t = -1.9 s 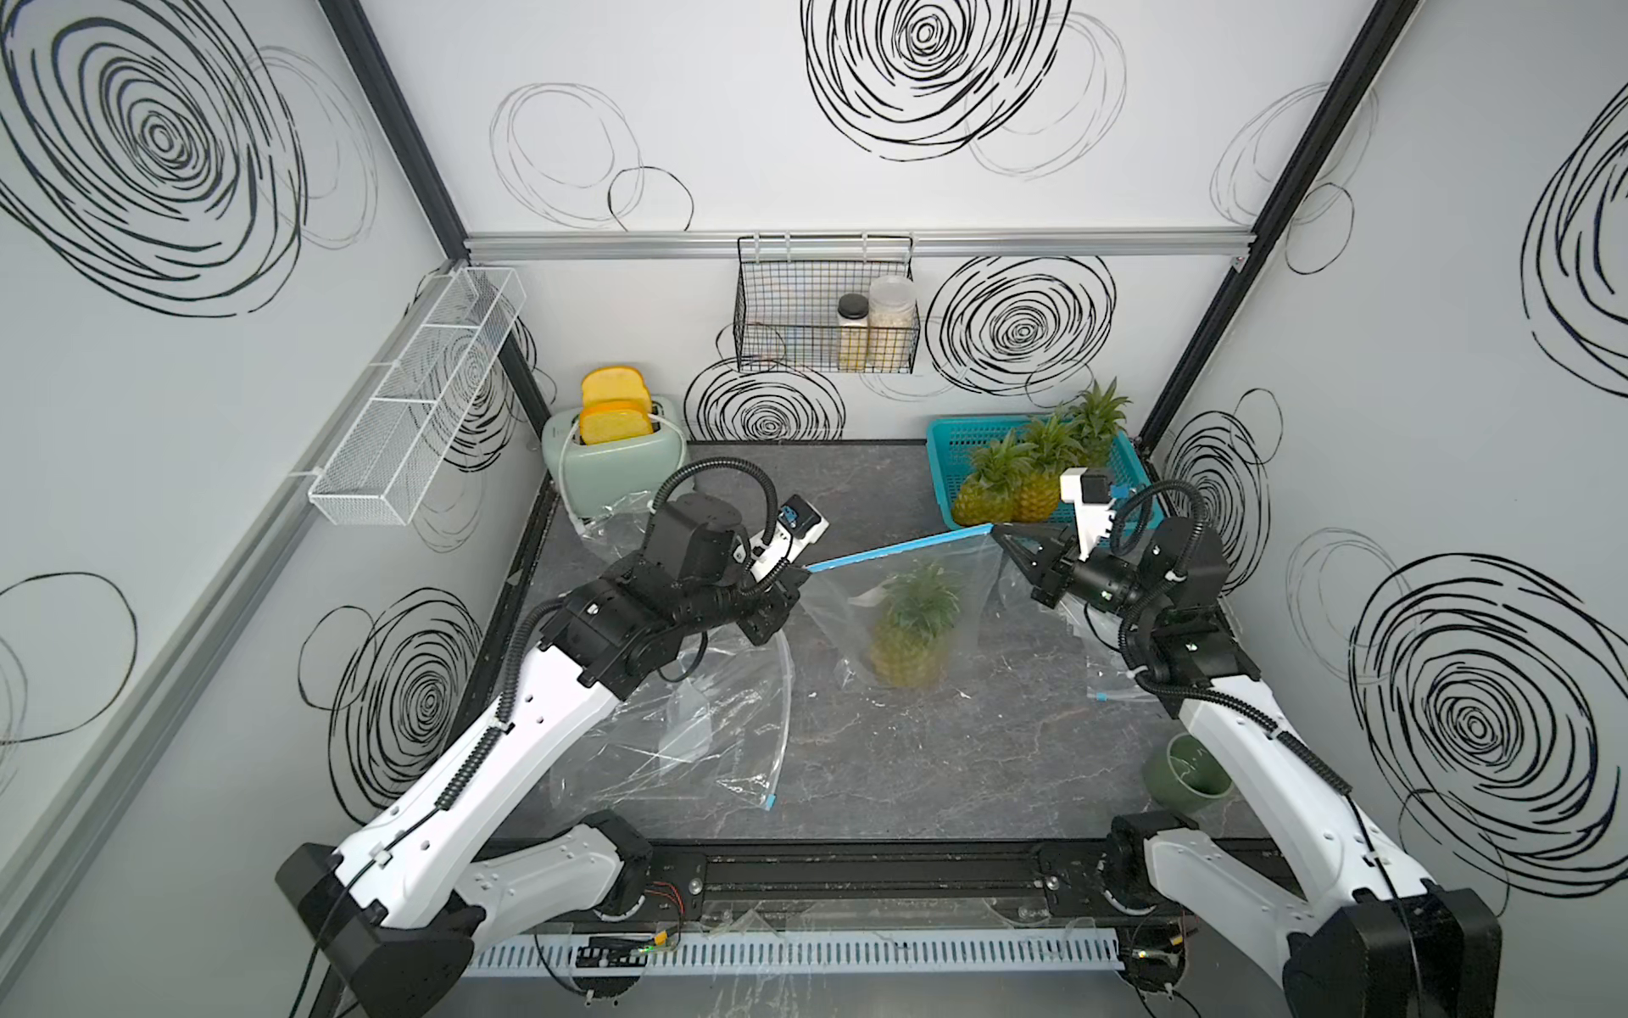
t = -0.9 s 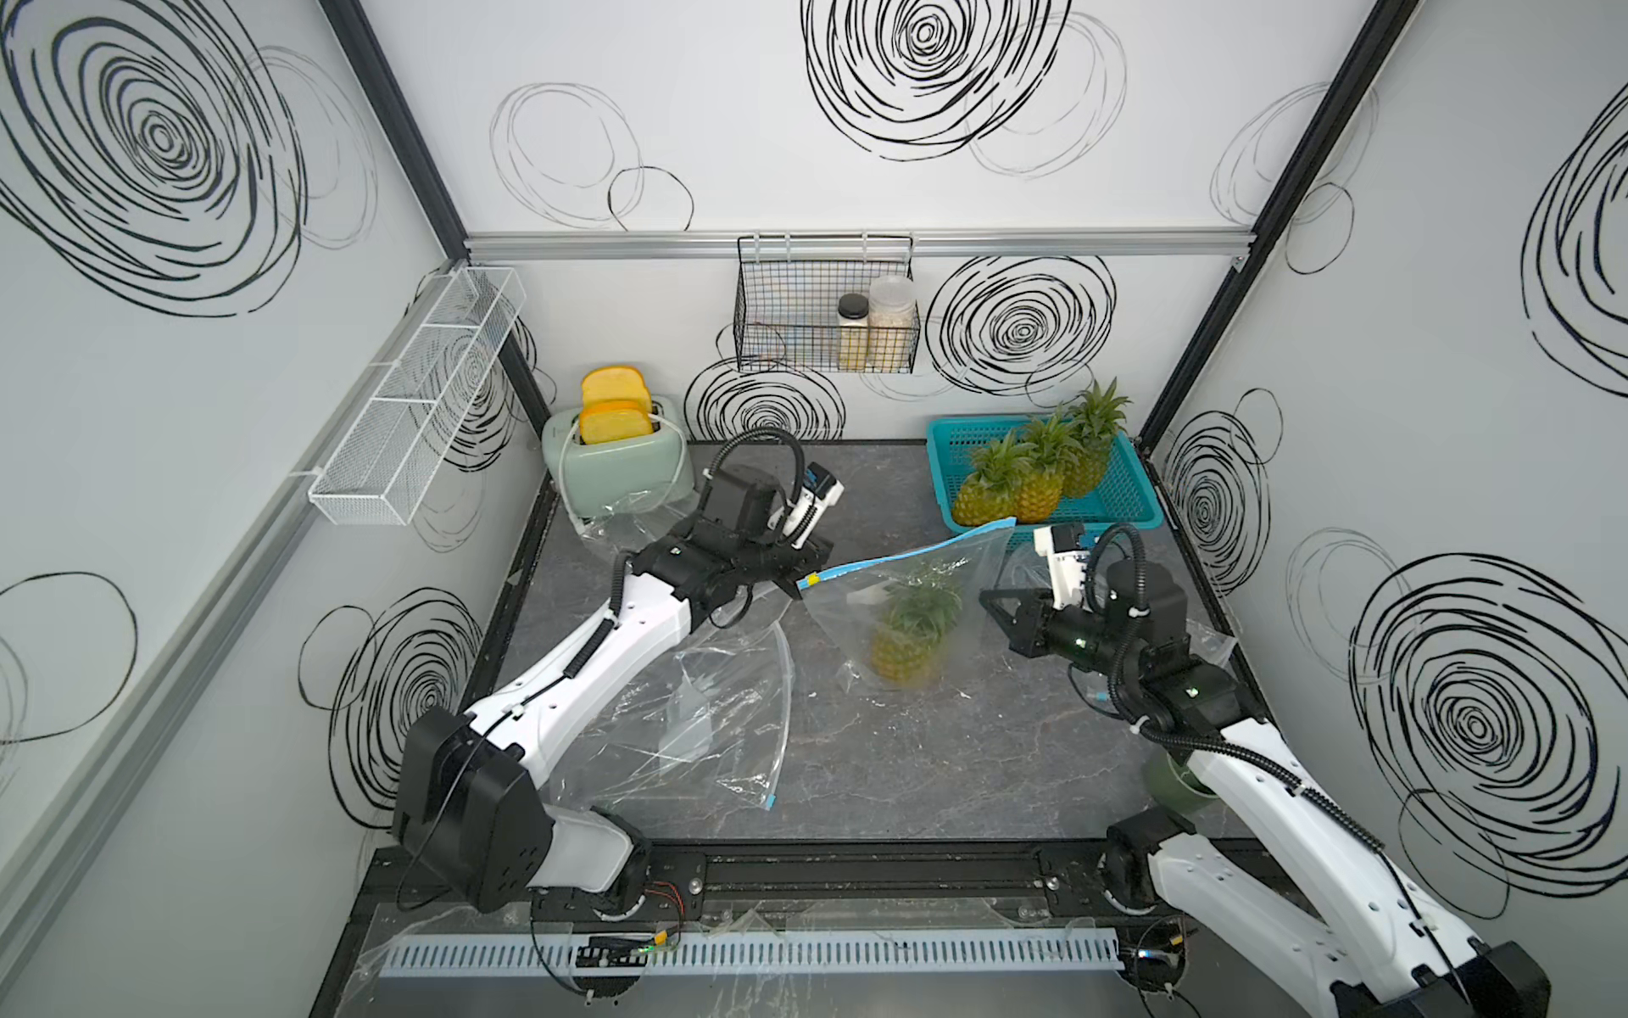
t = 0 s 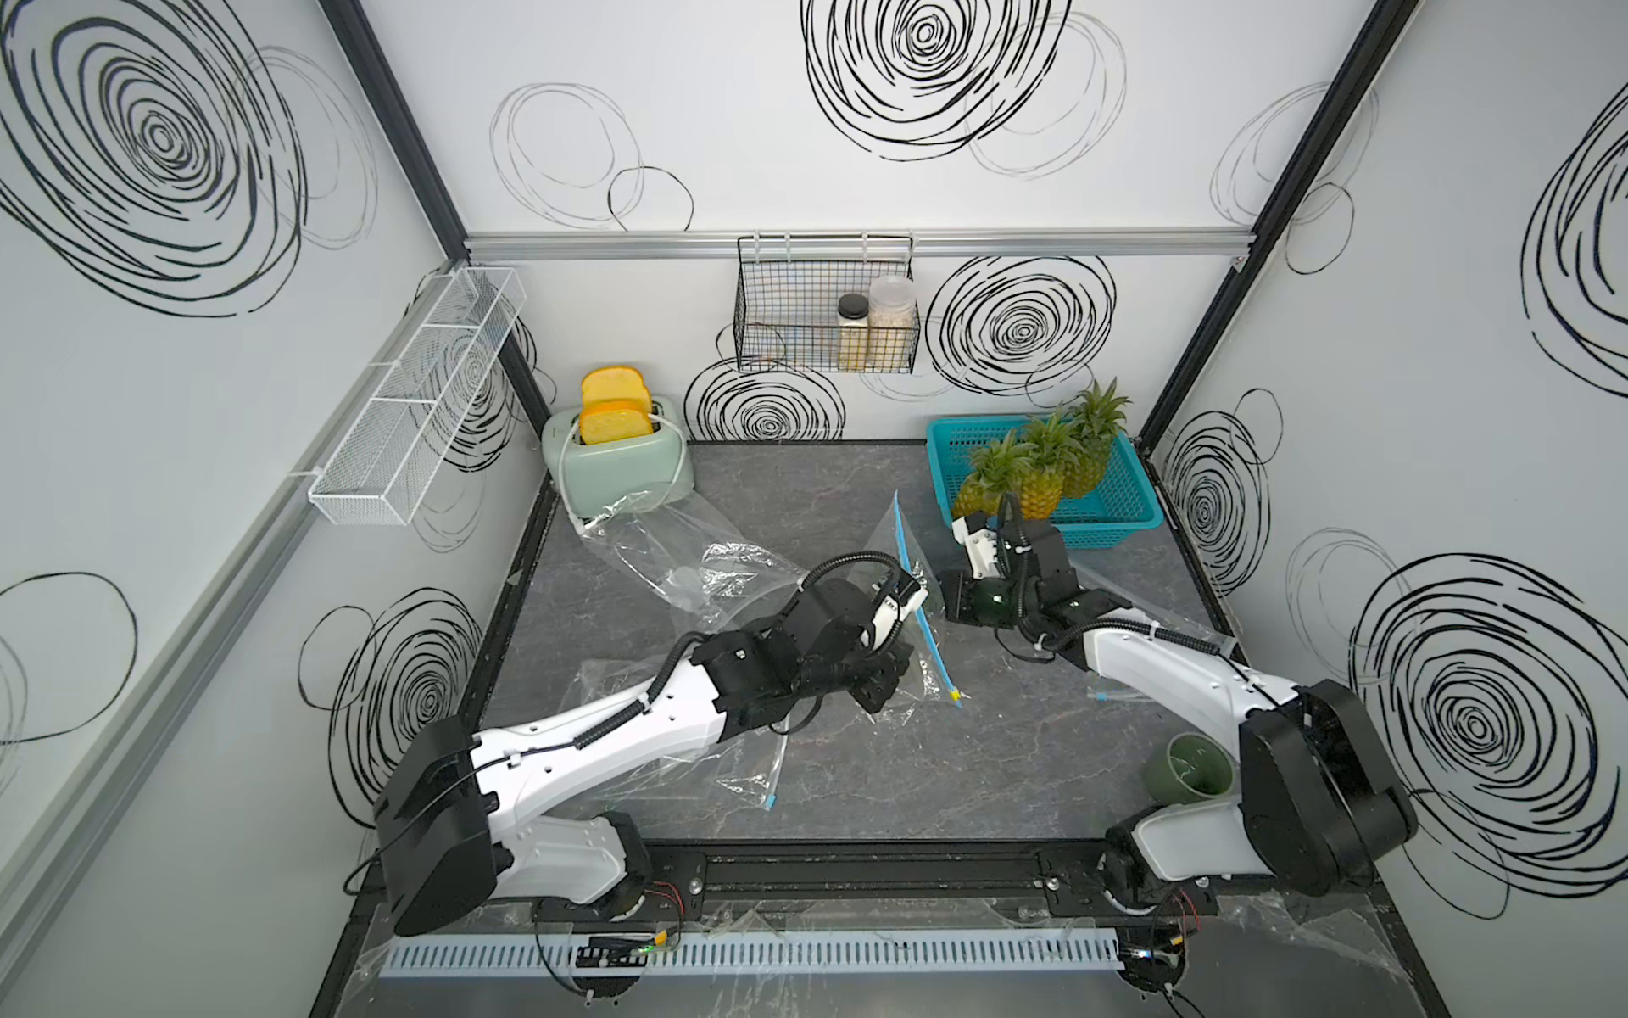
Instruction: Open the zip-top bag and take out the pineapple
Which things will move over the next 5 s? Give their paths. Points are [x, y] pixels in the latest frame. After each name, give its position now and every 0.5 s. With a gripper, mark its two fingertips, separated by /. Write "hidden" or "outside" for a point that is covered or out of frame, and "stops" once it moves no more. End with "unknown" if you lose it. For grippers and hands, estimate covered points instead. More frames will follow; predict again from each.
robot's left gripper: [907, 650]/[909, 651] [835, 582]/[874, 610] [837, 586]/[882, 613] [850, 585]/[894, 605] [876, 588]/[885, 591] [878, 591]/[883, 593] [872, 600]/[872, 600] [831, 599]/[832, 599] [856, 614]/[857, 614] stops
robot's right gripper: [912, 594]/[926, 597] [943, 557]/[973, 554] [939, 559]/[969, 554] [931, 565]/[960, 559] [920, 571]/[947, 563] [897, 579]/[915, 574] [925, 585]/[925, 585] [967, 579]/[967, 579] [944, 570]/[959, 567] [896, 571]/[921, 559] [888, 591]/[921, 579]

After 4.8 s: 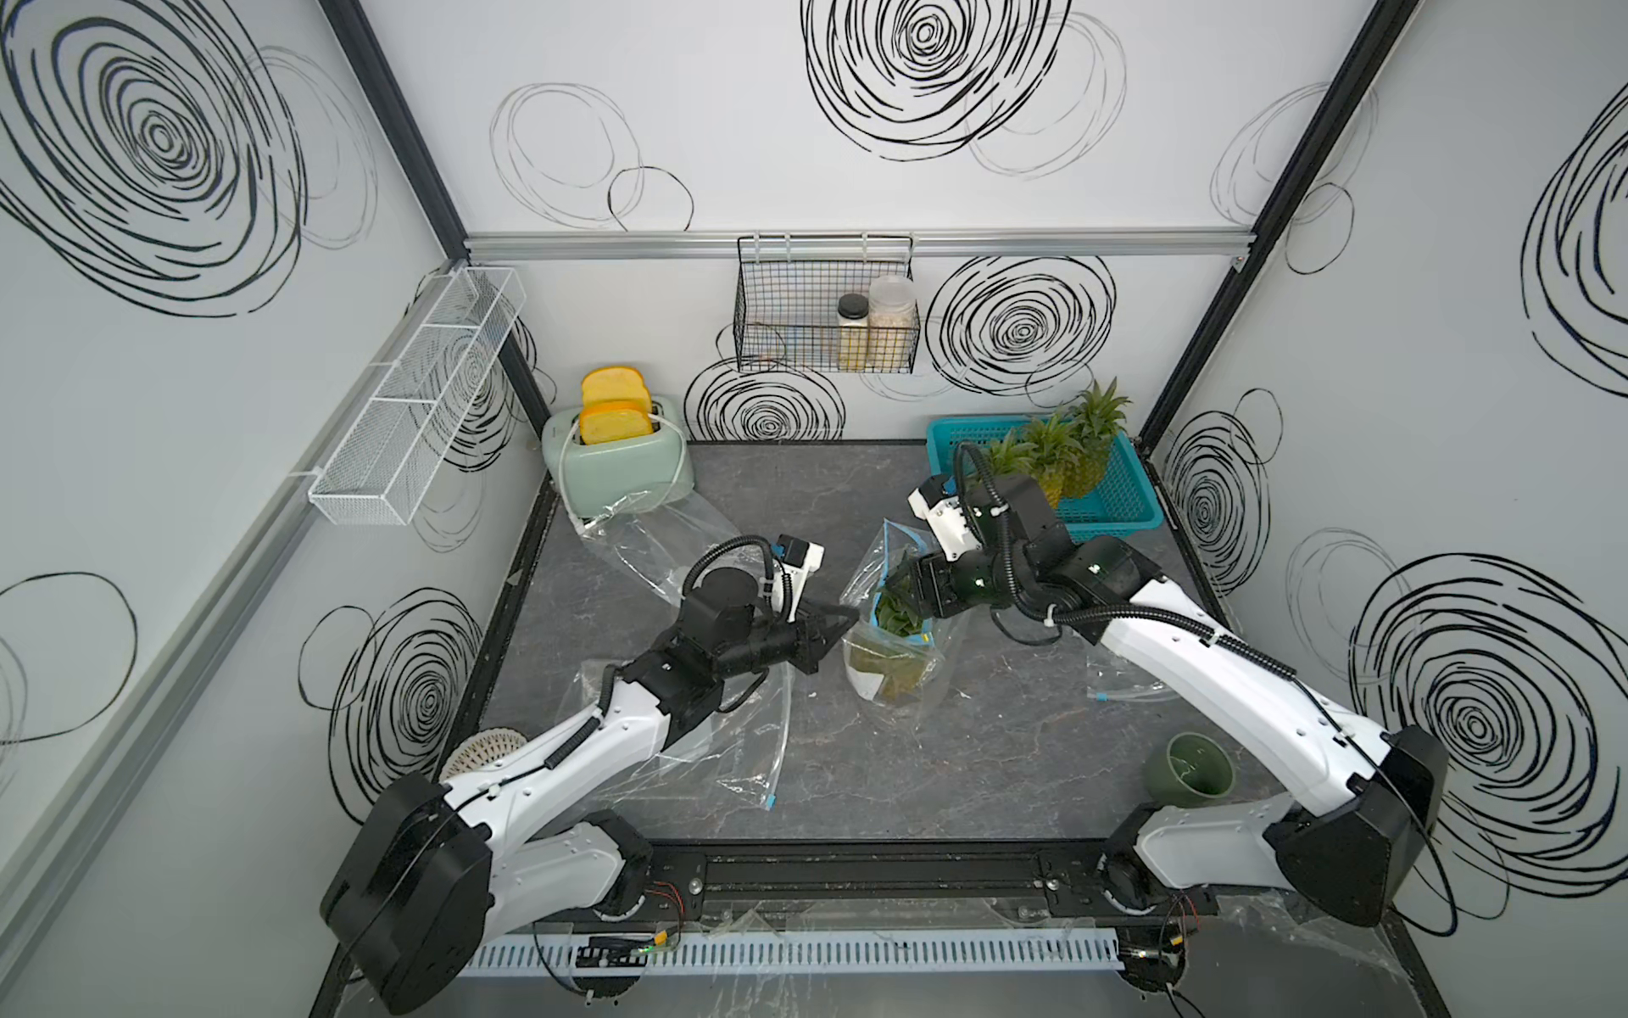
pineapple: [898, 634] [899, 634] [900, 634] [900, 634] [917, 620] [927, 606] [922, 580] [912, 571] [904, 582] [910, 583] [924, 576]
zip-top bag with white label: [898, 624] [901, 624] [903, 625] [906, 626] [929, 610] [945, 592] [936, 562] [926, 549] [917, 557] [911, 559] [898, 555]
robot's left gripper: [858, 617]/[858, 617] [863, 618]/[864, 619] [861, 621]/[862, 621] [873, 630]/[873, 630] [848, 616]/[881, 635] [835, 620]/[865, 639] [845, 610]/[857, 622] [821, 589]/[831, 588] [855, 558]/[857, 557] [840, 545]/[840, 545] [808, 515]/[809, 515]
robot's right gripper: [888, 587]/[919, 576] [890, 595]/[923, 584] [883, 592]/[916, 580] [883, 590]/[902, 583] [903, 583]/[910, 581] [949, 549]/[956, 548] [953, 507]/[959, 505] [955, 509]/[961, 507] [939, 526]/[944, 523] [948, 524]/[954, 522] [983, 514]/[989, 511]

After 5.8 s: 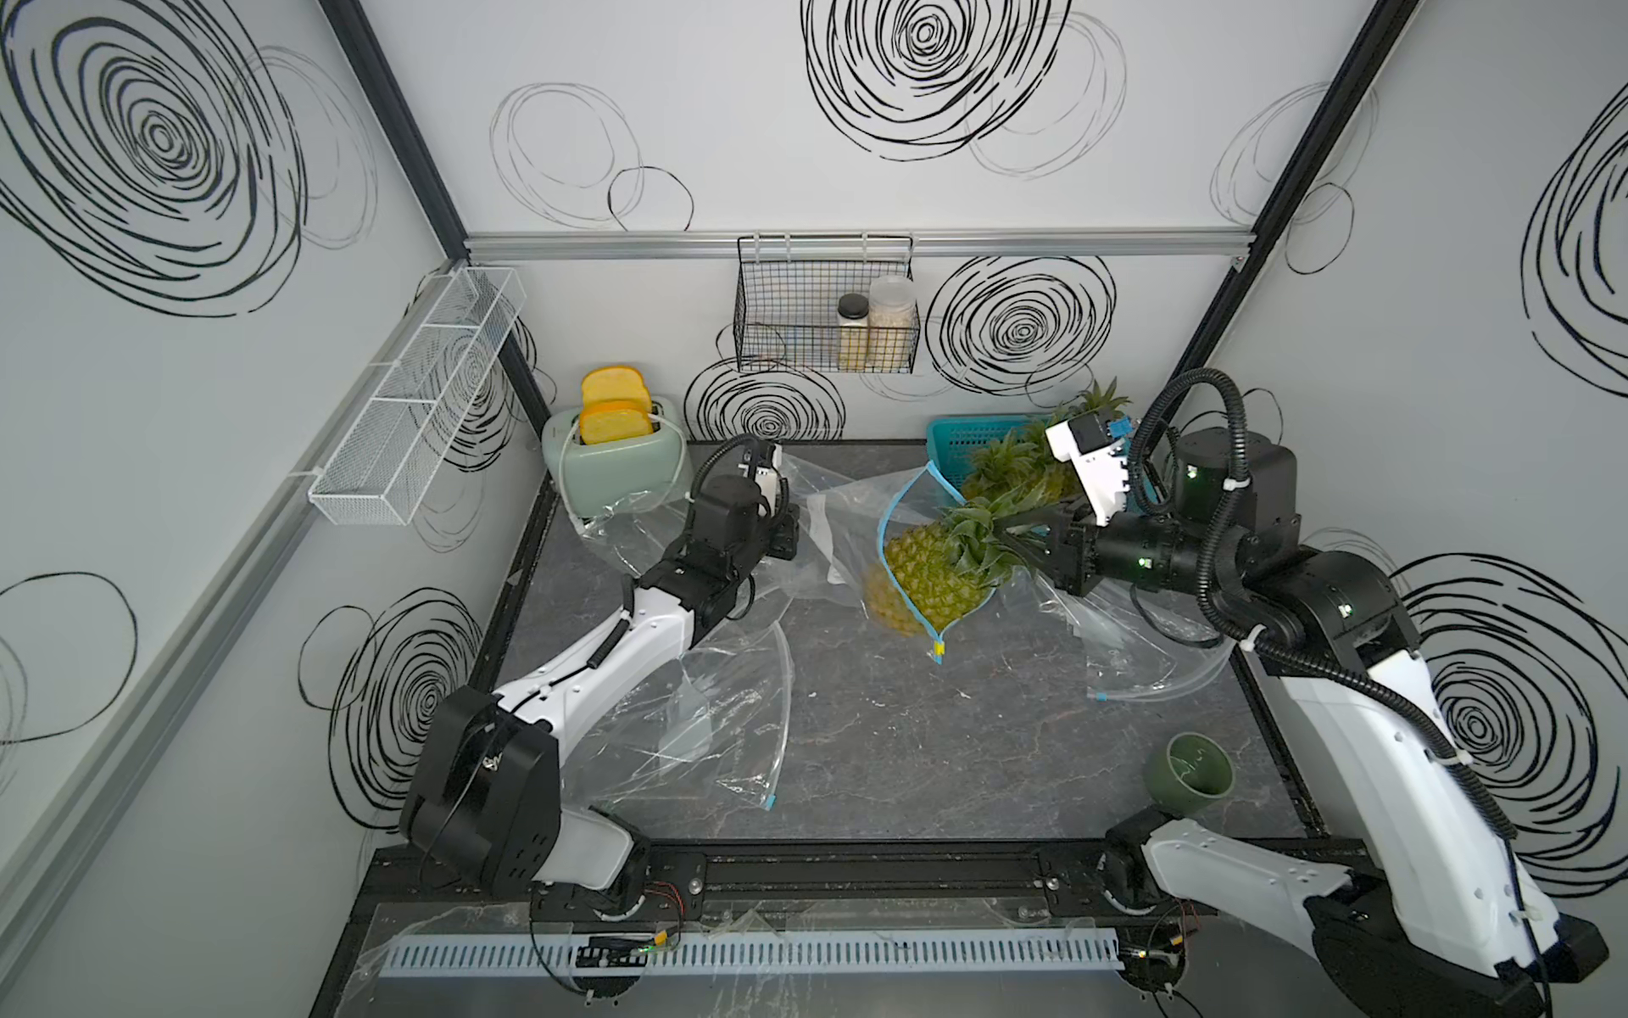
pineapple: [946, 565] [942, 565] [943, 541] [952, 535] [969, 528] [967, 517] [960, 508] [981, 513] [951, 484] stops
zip-top bag with white label: [878, 550] [886, 562] [883, 545] [894, 556] [915, 584] [908, 571] [902, 571] [940, 620] [931, 631] [944, 611] [918, 641]
robot's left gripper: [786, 498]/[786, 498] [821, 505]/[822, 506] [795, 505]/[796, 505] [801, 560]/[801, 560] [825, 595]/[826, 596] [803, 597]/[804, 597] [794, 591]/[795, 591] [853, 669]/[854, 670] [866, 689]/[866, 690] [883, 676]/[884, 677] [830, 672]/[830, 672]
robot's right gripper: [995, 525]/[1001, 521] [979, 520]/[984, 516] [995, 500]/[1000, 496] [1001, 491]/[1007, 487] [995, 468]/[1001, 465] [1008, 453]/[1013, 450] [1011, 452]/[1015, 449] [1003, 428]/[1009, 425] [980, 403]/[985, 402] [962, 407]/[967, 405] [971, 395]/[976, 393]

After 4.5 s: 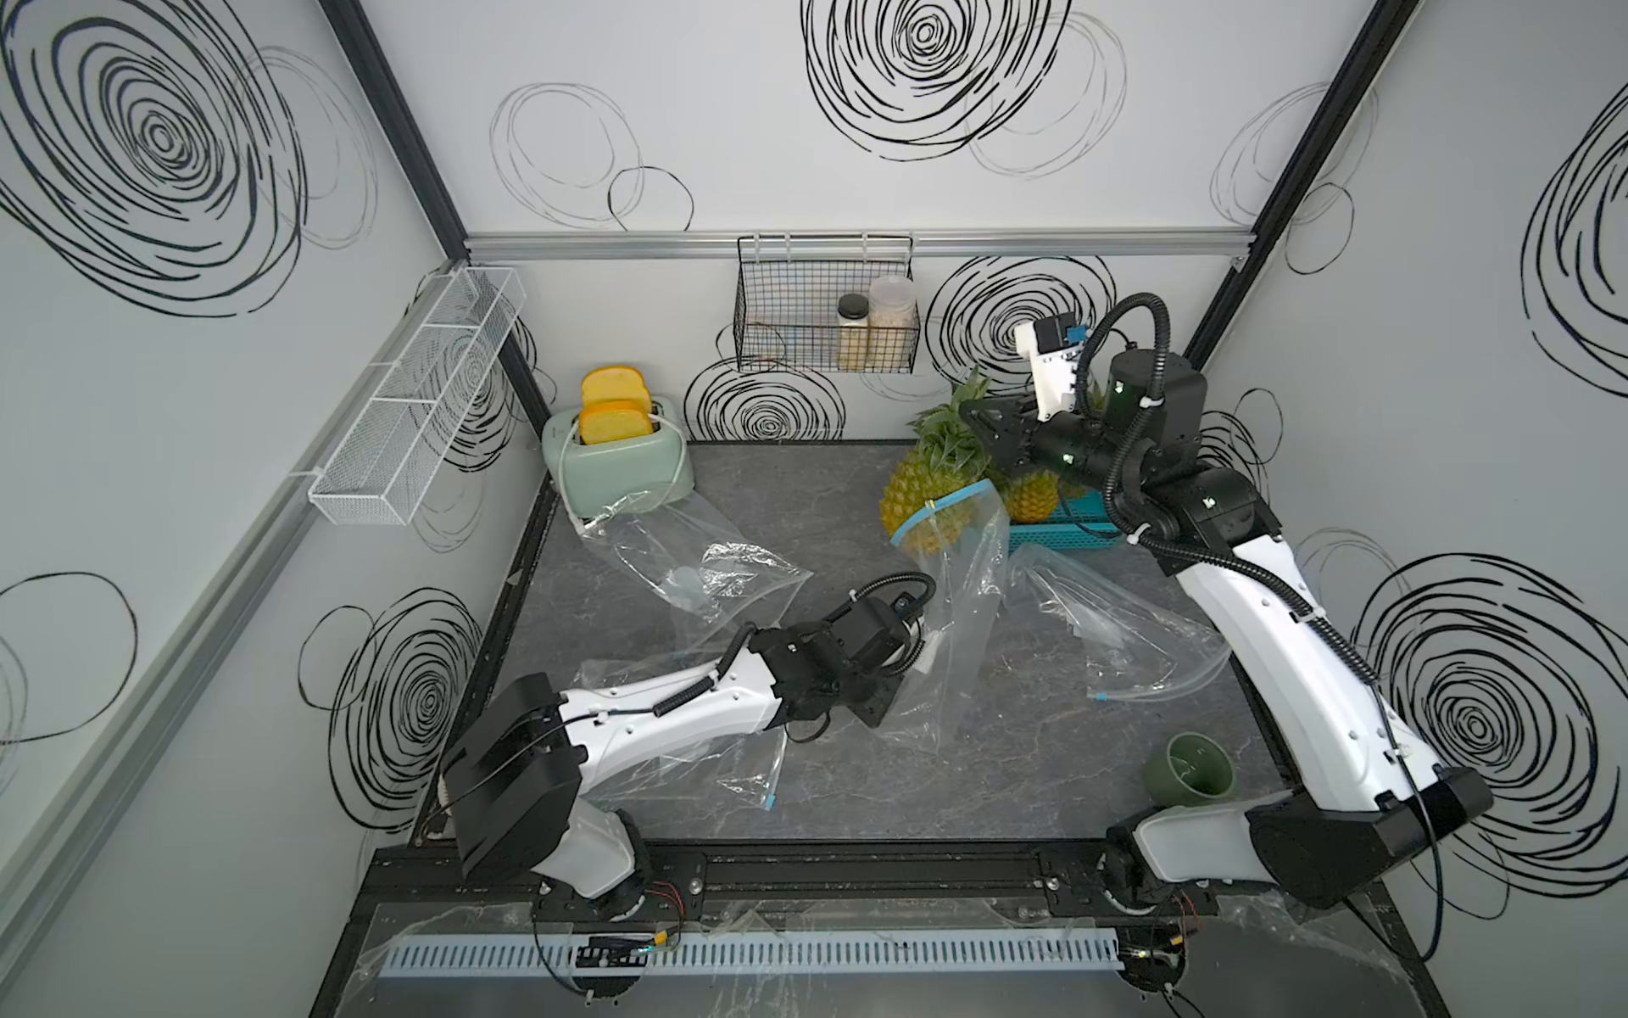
pineapple: [941, 476] [949, 471] [987, 456] [1071, 448] [1095, 455] [1101, 462] [1100, 466] [1098, 470] stops
zip-top bag with white label: [944, 611] [918, 641] [896, 629] [896, 621] stops
robot's left gripper: [885, 677]/[886, 678] [834, 673]/[834, 674] [788, 633]/[789, 633] [778, 581]/[806, 593] [779, 565]/[812, 577] stops
robot's right gripper: [963, 406]/[968, 405] [971, 397]/[976, 396] [991, 384]/[997, 383] [1097, 366]/[1103, 366] [1123, 385]/[1129, 386] [1128, 398]/[1134, 399] [1147, 403]/[1153, 404] [1157, 409]/[1162, 411] [1136, 416]/[1142, 419] [1120, 443]/[1125, 445] [1125, 442]/[1130, 444]

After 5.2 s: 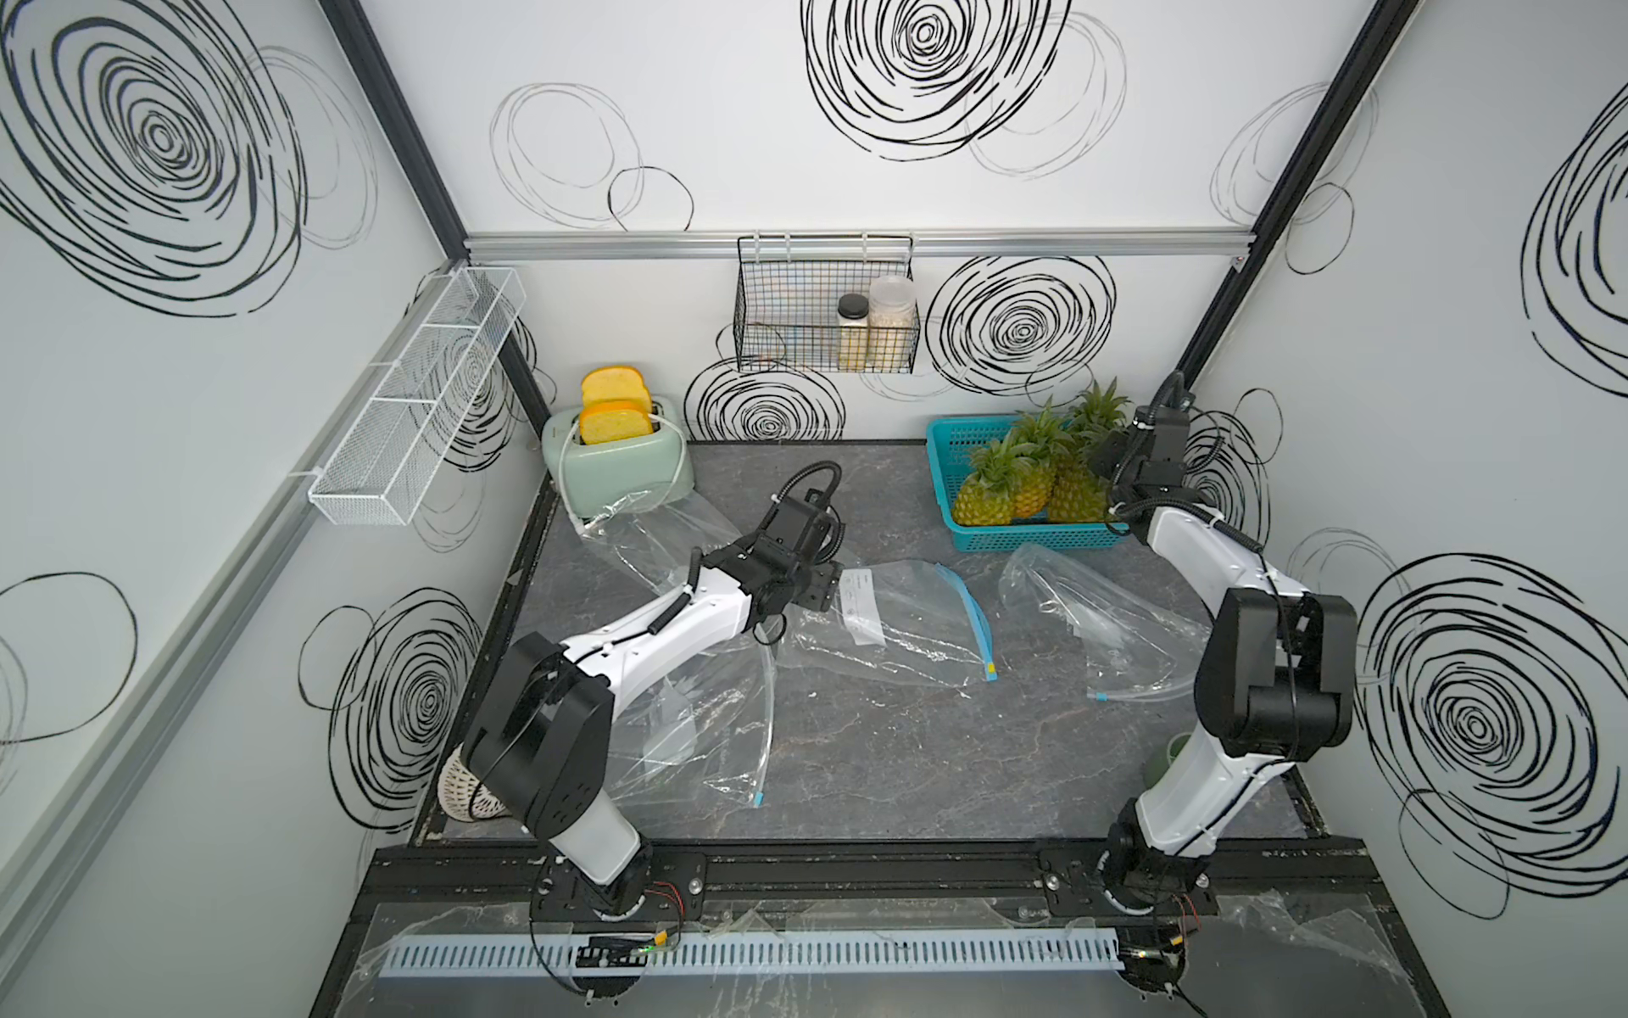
robot's left gripper: [783, 561]/[828, 577] [771, 544]/[829, 564] [735, 492]/[799, 510] [671, 474]/[748, 486] [635, 540]/[712, 546] [628, 603]/[699, 603] [592, 616]/[659, 600] [613, 598]/[678, 591] [634, 590]/[695, 589] [642, 576]/[703, 578] [642, 576]/[703, 578]
robot's right gripper: [1121, 442]/[1136, 449] [1114, 438]/[1156, 460] [1123, 437]/[1185, 463] [1131, 483]/[1200, 505] [1070, 522]/[1138, 528] [1037, 567]/[1102, 563] [1027, 583]/[1091, 576] [1019, 593]/[1083, 579] [1033, 603]/[1099, 596] [1064, 601]/[1130, 607] [1057, 588]/[1121, 593]

